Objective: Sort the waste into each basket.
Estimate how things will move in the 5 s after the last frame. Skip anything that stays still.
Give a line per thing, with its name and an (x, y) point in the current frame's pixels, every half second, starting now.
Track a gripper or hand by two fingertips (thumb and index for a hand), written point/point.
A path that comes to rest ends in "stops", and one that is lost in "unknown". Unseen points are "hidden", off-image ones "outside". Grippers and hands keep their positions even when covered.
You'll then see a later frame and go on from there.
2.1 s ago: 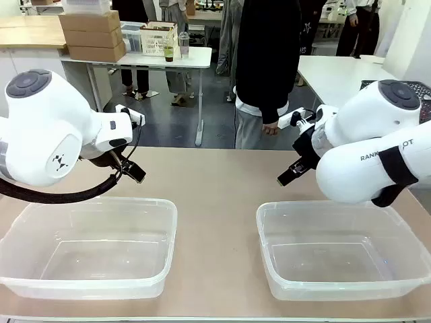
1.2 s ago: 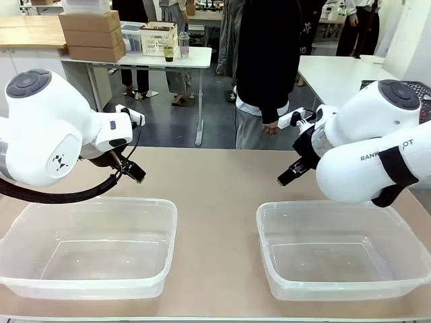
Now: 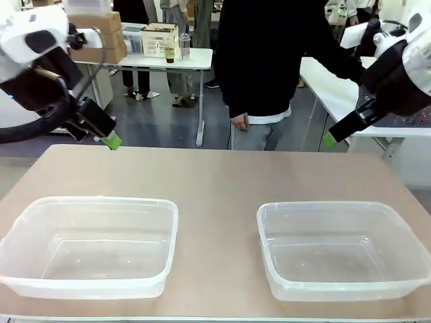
dark grey perforated basket: (399, 104) (382, 125) (365, 147) (352, 164) stops
crushed black Pepsi can: hidden hidden hidden (362, 164) (362, 164) (360, 165) (357, 167) (355, 168) hidden hidden hidden
crushed red can: hidden hidden hidden (376, 170) (376, 170) (373, 169) (368, 169) (362, 170) (353, 172) (353, 172) hidden
hand on the left: (248, 127)/(245, 131) (241, 131)/(239, 135) (235, 135)/(233, 139) (232, 140)/(230, 145) (259, 127)/(255, 136) outside outside outside outside outside outside
hand on the right: outside outside outside (364, 141)/(378, 140) (362, 132)/(382, 138) (360, 131)/(383, 145) (360, 146)/(379, 158) (360, 158)/(375, 168) outside (343, 176)/(354, 177) outside
robot's left gripper: (114, 146)/(83, 137) (81, 123)/(71, 129) outside outside outside outside outside outside (19, 226)/outside (24, 229)/outside (41, 231)/(8, 235)
robot's right gripper: (358, 123)/(327, 139) (368, 110)/(354, 102) outside (429, 96)/outside (353, 118)/(356, 86) (230, 190)/(200, 179) (209, 209)/(176, 204) (184, 231)/(142, 220) (204, 243)/(164, 235) (199, 248)/(159, 240) (195, 246)/(155, 241)

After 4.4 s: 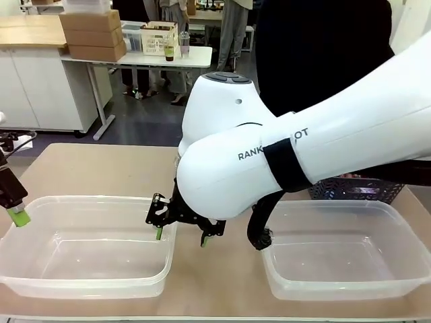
clear plastic bin: (86, 246) (86, 246) (86, 246) (86, 246) (87, 244) (89, 241) (113, 205) (112, 210) (166, 199) (220, 187) (228, 186)
crushed black Pepsi can: hidden hidden hidden (360, 172) hidden hidden (361, 152) (358, 168) (361, 167) (365, 166) (352, 165)
crushed red can: (353, 172) hidden hidden hidden (362, 168) hidden (343, 174) (340, 178) (341, 177) (342, 176) hidden
crushed red can: hidden hidden hidden (379, 179) hidden (355, 180) (369, 182) (365, 181) (368, 176) (371, 172) (366, 176)
hand on the left: outside outside outside outside outside outside (353, 159)/(361, 173) (352, 135)/(349, 153) (352, 142)/(352, 161) (352, 150)/(354, 169) outside
hand on the right: (343, 176)/(354, 177) outside outside (346, 169)/(360, 173) (347, 166)/(360, 168) (359, 160)/(368, 165) (342, 130)/(349, 142) (353, 163)/(368, 174) (353, 155)/(371, 167) (353, 146)/(373, 160) (353, 149)/(366, 165)
robot's left gripper: (21, 226)/outside (37, 233)/(4, 238) (41, 232)/(33, 232) (29, 236)/(27, 236) (30, 233)/(27, 233) (32, 230)/(29, 230) (45, 194)/(42, 195) (45, 203)/(43, 204) (91, 181)/(88, 182) (155, 169)/(153, 170) (155, 173)/(152, 174)
robot's right gripper: (201, 246)/(160, 237) (195, 248)/(155, 241) (187, 247)/(165, 245) (183, 251)/(167, 249) (174, 249)/(173, 248) (179, 243)/(178, 243) (216, 199)/(214, 199) (213, 200)/(211, 199) (250, 181)/(248, 181) (306, 187)/(304, 187) (305, 188)/(303, 188)

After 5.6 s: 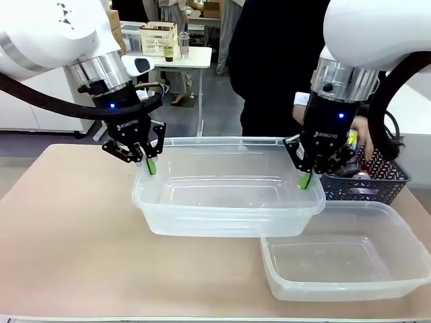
clear plastic bin: (228, 186) (228, 186) (228, 186) (228, 186) (228, 186) (228, 186) (228, 186) (228, 186) (228, 186) (223, 179) (204, 147)
crushed black Pepsi can: (351, 140) (250, 79) (240, 176) (239, 201) (239, 201) (238, 201) (238, 201) (236, 203) (234, 207) (229, 199) (210, 167)
crushed red can: hidden hidden hidden (278, 95) (234, 158) (213, 177) (198, 181) (193, 182) (192, 182) (188, 174) (174, 143)
crushed red can: (360, 176) (359, 175) (359, 175) (359, 175) (365, 165) (303, 105) (249, 134) (248, 178) (264, 196) (259, 188) (239, 156)
hand on the left: (308, 114)/(306, 124) (266, 75)/(251, 104) (254, 133)/(240, 147) (277, 89)/(279, 109) (247, 121)/(233, 135) (258, 79)/(268, 102) (251, 105)/(249, 126) (235, 125)/(225, 137) (213, 117)/(211, 131) (184, 100)/(186, 133) (160, 101)/(156, 137)
hand on the right: (353, 138)/(368, 159) (346, 138)/(352, 133) outside outside (362, 159)/(374, 160) outside (356, 120)/(367, 121) (356, 117)/(367, 118) (346, 113)/(351, 119) (293, 118)/(278, 137) (264, 114)/(246, 139)
robot's left gripper: (155, 173)/(152, 174) (155, 173)/(152, 174) (155, 173)/(152, 174) (155, 173)/(152, 174) (155, 173)/(152, 174) (155, 173)/(152, 174) (155, 173)/(152, 174) (155, 173)/(152, 174) (155, 173)/(152, 174) (152, 170)/(150, 171) (143, 135)/(141, 135)
robot's right gripper: (305, 188)/(303, 188) (305, 188)/(303, 188) (305, 188)/(303, 188) (305, 188)/(303, 188) (305, 188)/(303, 188) (305, 188)/(303, 188) (305, 188)/(303, 188) (305, 188)/(303, 188) (305, 188)/(303, 188) (301, 184)/(299, 184) (271, 147)/(269, 147)

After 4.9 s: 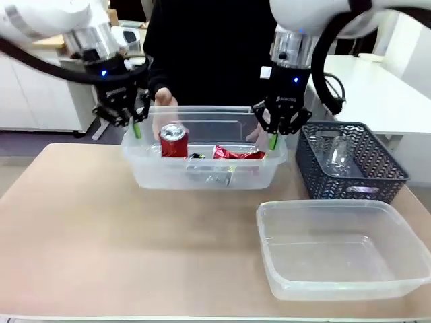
clear plastic bin: (204, 147) (206, 146) (207, 145) (208, 144) (209, 142) (210, 142) (211, 143) (211, 143) (200, 136) (172, 122) (106, 116)
crushed black Pepsi can: (210, 168) (211, 167) (212, 166) (212, 166) (214, 162) (215, 161) (215, 162) (215, 162) (204, 155) (172, 140) (106, 132)
crushed red can: (174, 143) (178, 141) (180, 140) (180, 140) (183, 138) (185, 138) (185, 139) (185, 140) (176, 132) (155, 111) (114, 111)
crushed red can: (238, 157) (239, 155) (240, 154) (240, 154) (241, 152) (241, 151) (241, 152) (240, 151) (224, 144) (185, 132) (113, 131)
hand on the left: (159, 100)/(156, 137) (163, 107)/(157, 136) (166, 111)/(158, 136) (167, 111)/(159, 136) (171, 111)/(164, 135) (172, 111)/(166, 135) (171, 112)/(165, 136) (169, 113)/(165, 136) (168, 113)/(164, 136) outside outside
hand on the right: (264, 114)/(246, 139) (263, 114)/(244, 139) (262, 114)/(242, 139) (261, 114)/(242, 138) (257, 111)/(244, 137) (256, 110)/(245, 136) (255, 110)/(244, 136) (253, 109)/(242, 135) (241, 112)/(231, 135) (216, 123)/(210, 138) outside
robot's left gripper: (142, 139)/(140, 139) (151, 135)/(149, 135) (150, 135)/(148, 135) (156, 133)/(142, 136) (156, 110)/(136, 115) (153, 102)/(118, 111) (153, 112)/(117, 119) (153, 111)/(117, 118) (158, 120)/(120, 129) (239, 176)/(192, 191) (275, 185)/(227, 199)
robot's right gripper: (274, 150)/(273, 150) (271, 148)/(270, 148) (271, 147)/(270, 147) (281, 146)/(261, 144) (290, 118)/(259, 113) (310, 110)/(273, 103) (315, 119)/(278, 110) (314, 117)/(277, 108) (342, 127)/(302, 119) outside outside

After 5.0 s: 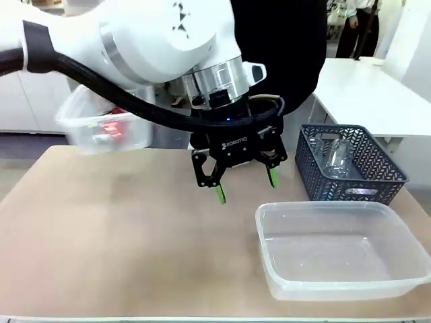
clear plastic bin: (106, 116) (60, 150) (65, 164) stops
clear plastic bin: (342, 250) (342, 250) (342, 250) (342, 250) (342, 250) (342, 250) (342, 250) (342, 250) (342, 249) (332, 241) (277, 209)
crushed black Pepsi can: (106, 132) (54, 154) (61, 166) stops
crushed red can: (114, 111) (71, 133) (79, 147) stops
crushed red can: (113, 131) (60, 167) (64, 179) stops
clear water bottle with blue cap: (354, 190) (354, 190) (354, 190) (354, 190) (354, 190) (353, 188) (351, 180) (349, 172) (345, 165) (339, 165) hidden
clear plastic cup: (340, 157) (340, 157) (340, 157) hidden hidden hidden hidden hidden (351, 164) (349, 161) hidden
hand on the left: outside (67, 108)/(57, 112) outside outside outside (360, 179)/(353, 190) (357, 168)/(351, 183) (354, 157)/(350, 176) (348, 150)/(344, 170) (335, 155)/(327, 165) (342, 144)/(333, 160)
hand on the right: outside (268, 100)/(269, 118) outside outside outside (339, 142)/(351, 155) (341, 143)/(356, 157) (343, 144)/(361, 159) (344, 145)/(363, 160) (341, 146)/(357, 158) (341, 141)/(354, 148)
robot's left gripper: (275, 185)/(227, 199) (287, 226)/(244, 239) (282, 266)/(241, 274) (286, 265)/(245, 273) (282, 251)/(243, 257) (283, 253)/(244, 260) (278, 256)/(251, 260) (277, 255)/(256, 258) (264, 255)/(262, 256) (253, 245)/(251, 245) (183, 209)/(181, 210)
robot's right gripper: outside outside/(425, 217) outside/(408, 221) outside/(399, 226) (426, 231)/(388, 226) (423, 239)/(385, 234) (411, 243)/(396, 242) (404, 241)/(403, 241) (406, 241)/(402, 240) (421, 241)/(417, 241) (357, 199)/(353, 198)

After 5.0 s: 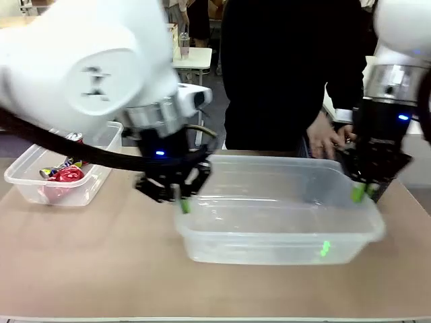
clear plastic bin: (277, 209) (246, 204) (238, 195) (228, 191) (224, 189) stops
clear water bottle with blue cap: hidden hidden hidden (335, 161) hidden hidden (223, 150) (222, 179) stops
clear plastic cup: hidden (350, 165) (348, 165) (348, 163) (344, 161) (341, 160) (339, 160) (325, 135) (224, 118) (206, 189) (205, 190)
clear plastic cup: hidden (351, 167) (351, 167) (351, 165) (351, 163) (351, 161) (351, 161) (351, 161) (351, 166) (330, 131) (256, 97)
hand on the left: (342, 144)/(333, 160) outside outside (343, 165)/(338, 171) outside outside (237, 146)/(227, 157) (248, 109)/(237, 126) (236, 124)/(201, 142) (237, 118)/(228, 135) (260, 74)/(256, 110)
hand on the right: (341, 141)/(354, 148) outside outside (352, 149)/(360, 155) outside outside (326, 164)/(336, 170) (335, 133)/(345, 135) (349, 147)/(364, 159) (339, 128)/(348, 131) (279, 68)/(274, 100)
robot's left gripper: (183, 209)/(181, 210) (162, 210)/(160, 210) (158, 201)/(156, 201) (151, 191)/(149, 191) stops
robot's right gripper: (357, 199)/(353, 198) (323, 187)/(319, 187) (317, 184)/(313, 183) (300, 177)/(296, 176) stops

